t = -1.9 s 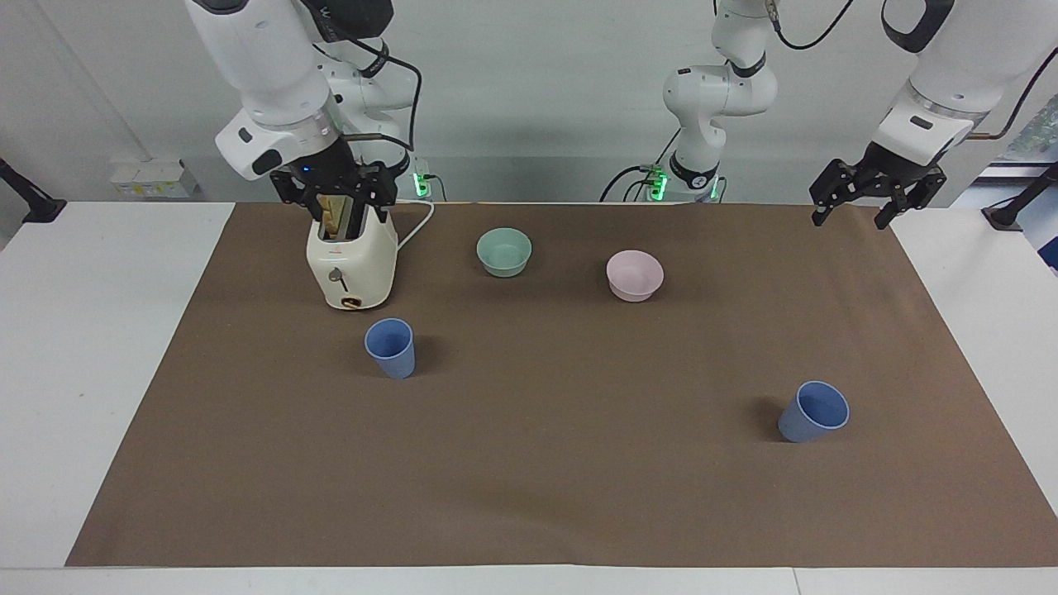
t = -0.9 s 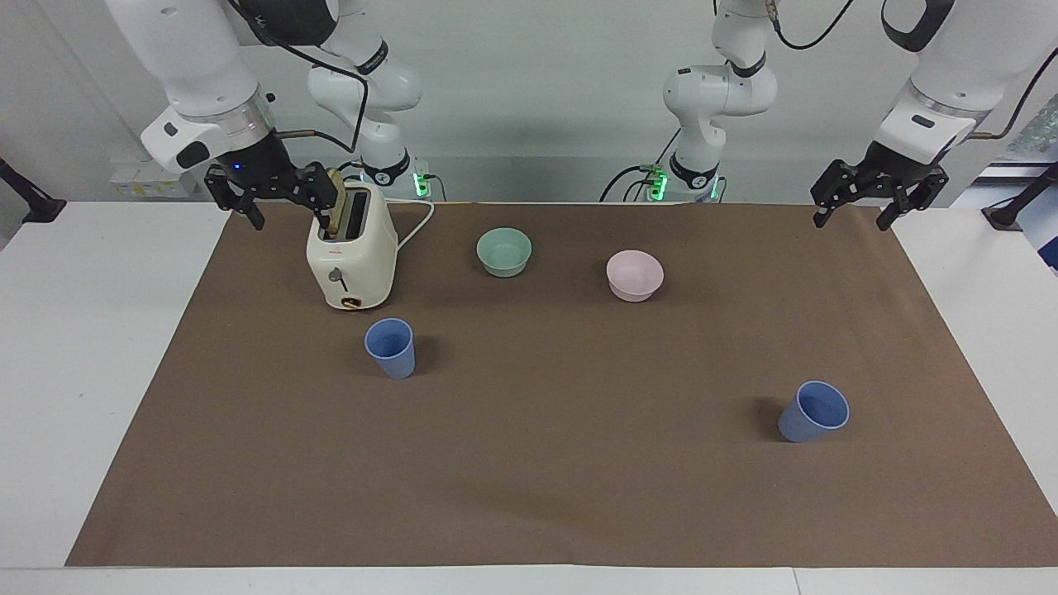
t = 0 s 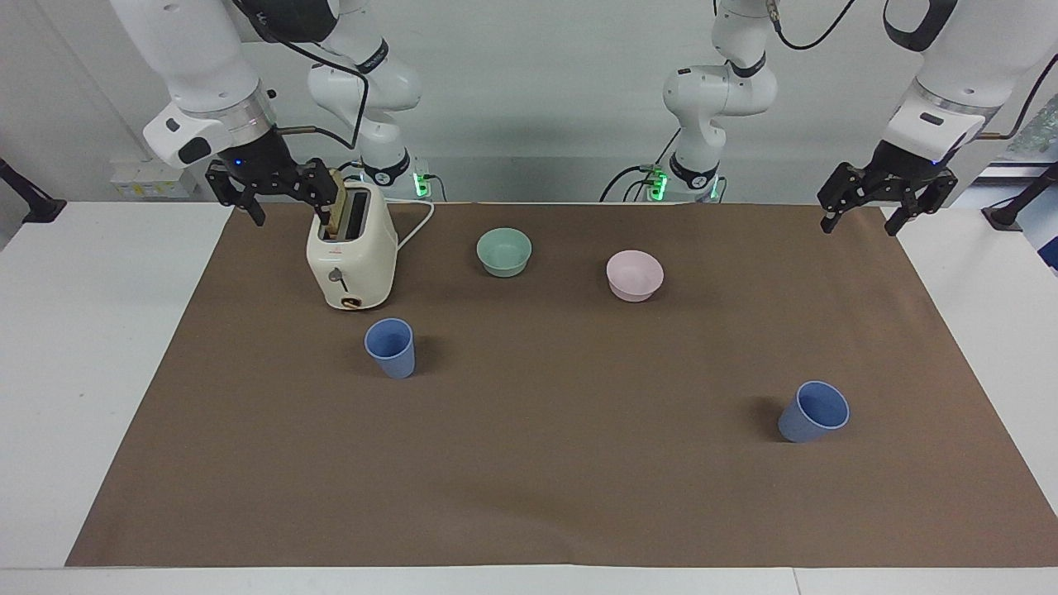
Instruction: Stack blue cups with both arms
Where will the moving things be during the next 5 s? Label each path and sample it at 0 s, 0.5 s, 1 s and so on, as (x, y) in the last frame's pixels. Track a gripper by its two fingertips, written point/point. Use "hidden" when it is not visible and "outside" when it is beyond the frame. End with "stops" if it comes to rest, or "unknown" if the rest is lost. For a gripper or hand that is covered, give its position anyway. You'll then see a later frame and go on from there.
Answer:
blue cup: (813, 412) (813, 412) (813, 412) (813, 412) (812, 411) (785, 400) (687, 360) (587, 331) (577, 328) stops
robot's left gripper: (831, 229)/(890, 230) (841, 266)/(901, 267) (848, 326)/(905, 328) (835, 383)/(888, 385) (823, 408)/(860, 410) (822, 403)/(824, 403) (687, 359)/(689, 360) (605, 334)/(606, 334) (593, 329)/(598, 330) (598, 323)/(642, 329) (719, 280)/(772, 284)

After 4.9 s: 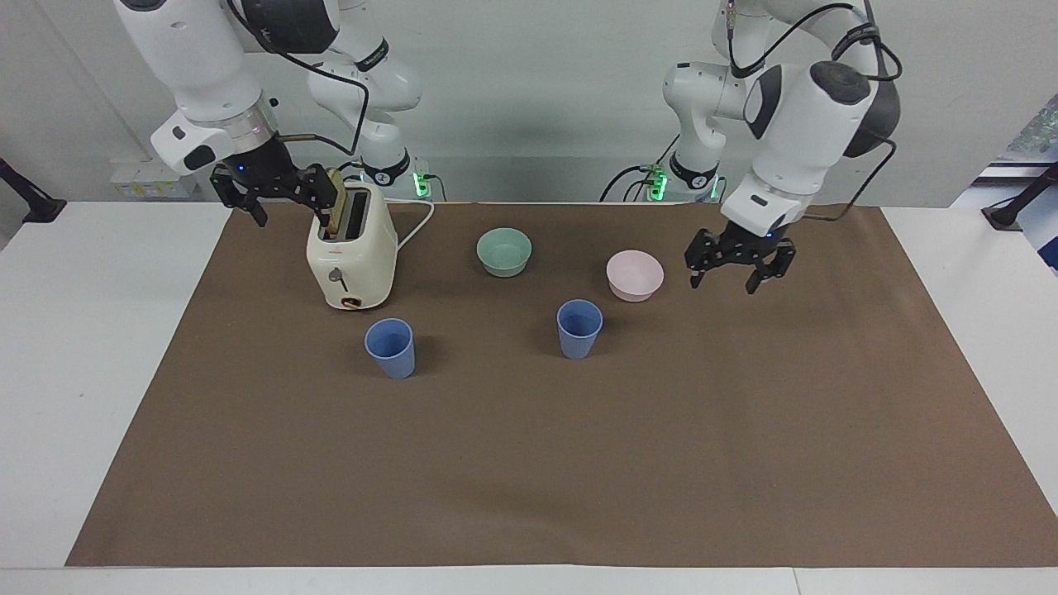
blue cup: (390, 347) (390, 347) (390, 347) (390, 347) (390, 347) (393, 348) (417, 335) (486, 311) (551, 297) (589, 291) (580, 299)
robot's left gripper: (694, 287)/(745, 292) (792, 253)/(849, 257) (816, 231)/(875, 234) stops
robot's right gripper: (266, 222)/(323, 222) (286, 246)/(340, 245) (314, 305)/(365, 303) (326, 337)/(374, 335) (348, 348)/(382, 346) (367, 349)/(370, 349) (387, 339)/(390, 338) (461, 305)/(464, 305) (560, 279)/(563, 279) (563, 287)/(566, 286) (556, 290)/(559, 290)

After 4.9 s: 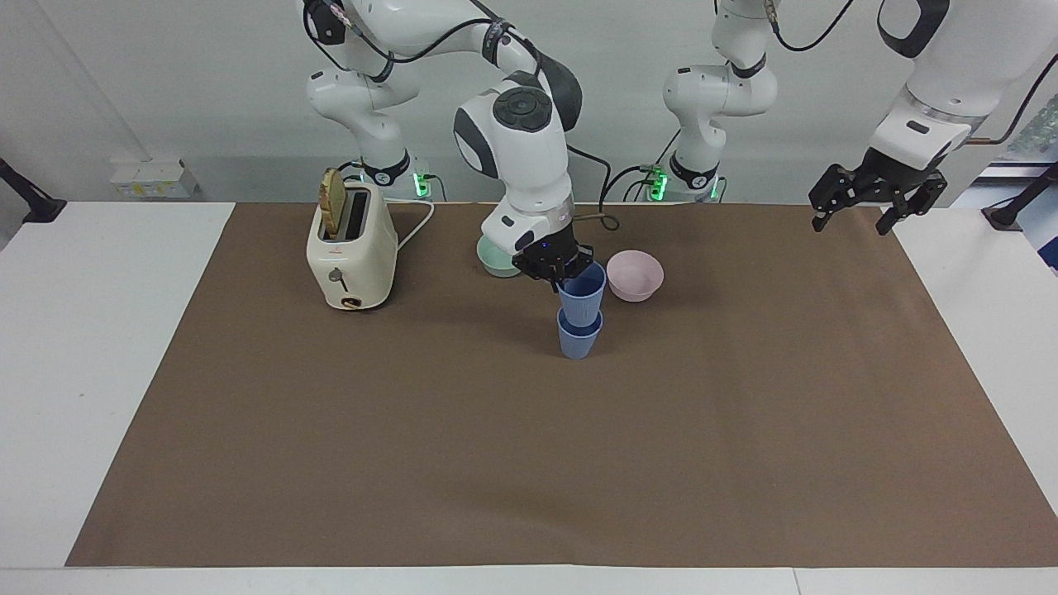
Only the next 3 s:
blue cup: (582, 294) (570, 318) (576, 325) stops
robot's right gripper: (556, 290)/(559, 290) (545, 289)/(571, 289) (520, 287)/(571, 288) (385, 270)/(442, 269) (260, 208)/(322, 206) (231, 204)/(293, 203) (242, 206)/(303, 205)

